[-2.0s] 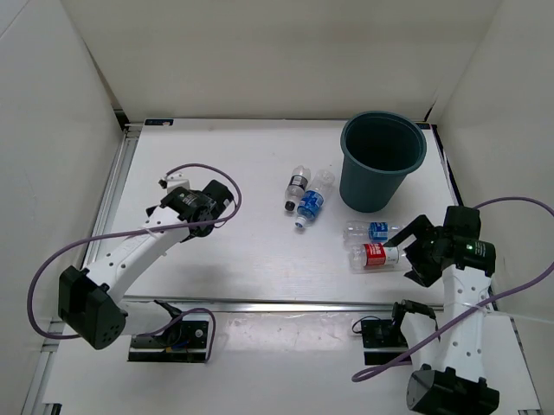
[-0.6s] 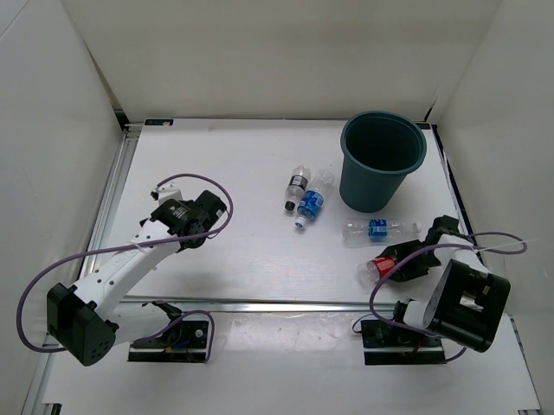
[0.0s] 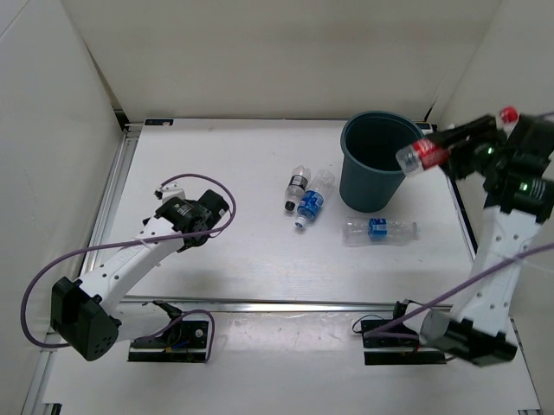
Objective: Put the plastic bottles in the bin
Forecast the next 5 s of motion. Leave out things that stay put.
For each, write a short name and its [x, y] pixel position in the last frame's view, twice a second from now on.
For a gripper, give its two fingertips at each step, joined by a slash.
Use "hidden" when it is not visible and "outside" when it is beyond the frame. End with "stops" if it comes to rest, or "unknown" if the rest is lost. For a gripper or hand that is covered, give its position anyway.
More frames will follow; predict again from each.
clear bottle with red label: [450, 141] [412, 81] [386, 103] [413, 121] [429, 136] [431, 141] [431, 140] [431, 140] [429, 135] [426, 128] [426, 128]
robot's left gripper: [158, 248]/[189, 235] [160, 246]/[191, 233] [168, 242]/[197, 231] [173, 236]/[202, 225] [172, 238]/[201, 226] [171, 242]/[201, 229] [179, 239]/[207, 229] [187, 232]/[213, 222] [187, 230]/[213, 221] [188, 228]/[213, 220] [188, 225]/[213, 218]
robot's right gripper: [426, 134]/[431, 152] [386, 94]/[403, 118] [438, 113]/[458, 141] [432, 145]/[444, 175] [435, 143]/[446, 175] [460, 142]/[462, 173] [449, 122]/[451, 150] [414, 135]/[418, 160] [412, 138]/[414, 162] [408, 136]/[407, 148] [408, 135]/[406, 147]

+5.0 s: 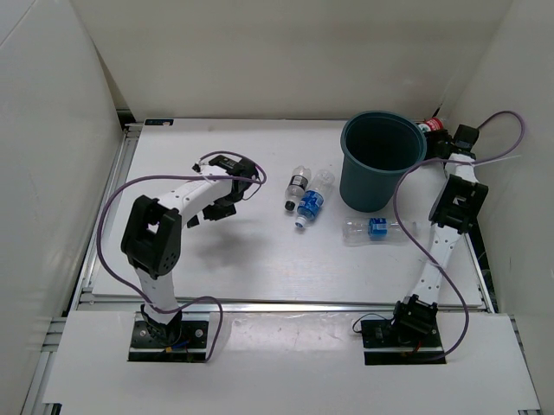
clear bottle with red label: [426, 128] [424, 134] [428, 140] [428, 141] [432, 130] [441, 118] [457, 101] [482, 68] [406, 99] [376, 156] [374, 171]
robot's left gripper: [188, 225]/[213, 218] [189, 229]/[216, 223] [193, 231]/[220, 223] [198, 232]/[225, 225] [200, 232]/[228, 224] [200, 231]/[228, 223] [196, 231]/[224, 222] [193, 236]/[221, 228] [191, 235]/[220, 228] stops
robot's right gripper: [408, 135]/[406, 147] [406, 142]/[405, 154] [410, 151]/[411, 164] [409, 157]/[411, 169] [418, 143]/[421, 154] [425, 133]/[428, 144] [437, 121]/[442, 133] [456, 89]/[462, 101] [395, 124]/[404, 133] [401, 125]/[424, 145] [420, 186]/[427, 218]

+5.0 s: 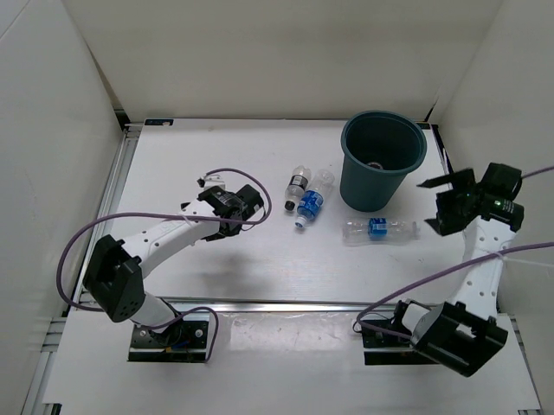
clear bottle with narrow blue label: [380, 228] [380, 228] [379, 228] [379, 227] [379, 226] [371, 210] [373, 184] [374, 159] [373, 145] stops
robot's left gripper: [188, 235]/[218, 229] [184, 240]/[214, 234] [182, 242]/[211, 235] [181, 245]/[210, 237] [183, 246]/[212, 239] [185, 243]/[214, 237] [186, 238]/[216, 233] [223, 183]/[256, 181] [232, 156]/[262, 151] [273, 154]/[295, 148] [281, 161]/[302, 156]
robot's right gripper: [420, 186]/[427, 218] [403, 207]/[403, 237] [398, 214]/[398, 243] [395, 221]/[396, 235] [391, 212]/[397, 226] [388, 189]/[394, 205] [428, 90]/[432, 107] [421, 100]/[435, 120] [407, 90]/[427, 114] [397, 121]/[415, 145] [402, 112]/[411, 135]

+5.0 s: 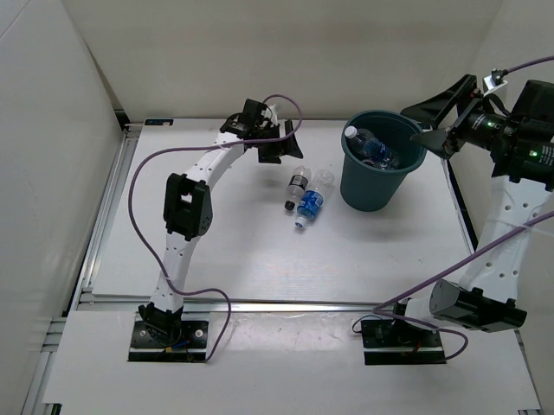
small bottle with black label: [297, 187] [297, 187] [290, 168] [284, 150] [290, 120] [329, 92] [316, 98] [344, 100] [377, 122] [383, 137] [367, 158]
clear bottle with wide blue label: [314, 199] [314, 199] [316, 200] [318, 200] [316, 199] [304, 196] [293, 192] [288, 190] [290, 191] [292, 192] [296, 193]
robot's left gripper: [281, 161]/[302, 156] [289, 168]/[311, 168] [285, 177]/[306, 175] [291, 179]/[307, 178] [266, 71]/[282, 63] [321, 70]/[338, 68] [303, 85]/[319, 80] [334, 81]/[353, 81] [387, 114]/[406, 122] [379, 112]/[405, 125] [291, 81]/[319, 81]
robot's right gripper: [403, 112]/[412, 135] [409, 109]/[417, 131] [411, 109]/[419, 131] [409, 114]/[417, 136] [409, 116]/[418, 138] [419, 114]/[427, 138] [433, 101]/[432, 128] [452, 83]/[439, 114] [461, 80]/[447, 109] [462, 79]/[447, 109] [455, 93]/[441, 122]

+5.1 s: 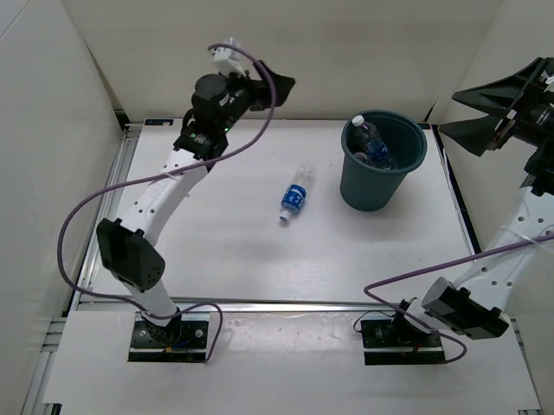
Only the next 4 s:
clear bottle with narrow blue label: [375, 145] [375, 145] [375, 145] [375, 145] [375, 145] [375, 146] [377, 150] [385, 158] [391, 161]
clear bottle with wide blue label: [297, 193] [297, 194] [297, 194] [302, 171] [313, 104] [355, 70] [378, 109] [380, 143] [375, 139]
robot's left gripper: [270, 85]/[296, 82] [295, 163]/[318, 164] [294, 180]/[316, 182] [301, 186]/[317, 186] [300, 67]/[320, 65] [350, 60]/[368, 59] [369, 87]/[393, 88] [362, 101]/[390, 106] [234, 138]/[272, 139]
robot's right gripper: [453, 96]/[439, 124] [451, 98]/[438, 126] [451, 98]/[438, 126] [454, 95]/[439, 125] [456, 92]/[441, 123] [457, 91]/[441, 123] [456, 91]/[441, 123] [454, 94]/[439, 125] [451, 106]/[434, 139]

